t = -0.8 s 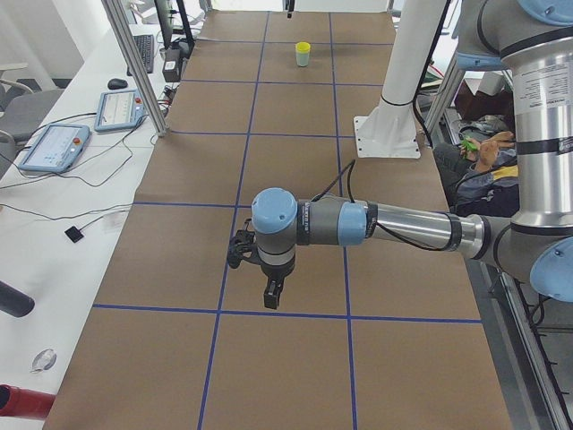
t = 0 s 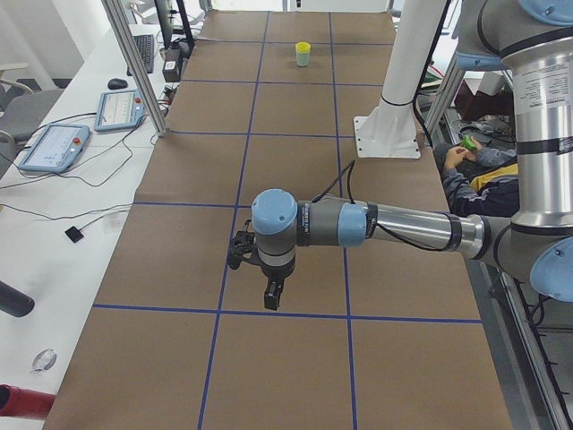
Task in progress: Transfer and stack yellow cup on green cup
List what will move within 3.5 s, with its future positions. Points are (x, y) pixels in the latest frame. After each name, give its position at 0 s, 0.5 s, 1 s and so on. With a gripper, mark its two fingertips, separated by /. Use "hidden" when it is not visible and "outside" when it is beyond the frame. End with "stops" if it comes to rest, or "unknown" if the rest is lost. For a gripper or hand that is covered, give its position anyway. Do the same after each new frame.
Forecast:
robot's left gripper: (275, 304)/(284, 273) (276, 305)/(284, 274) (270, 320)/(279, 288) (268, 324)/(276, 291) (270, 330)/(278, 297) (271, 331)/(278, 298) stops

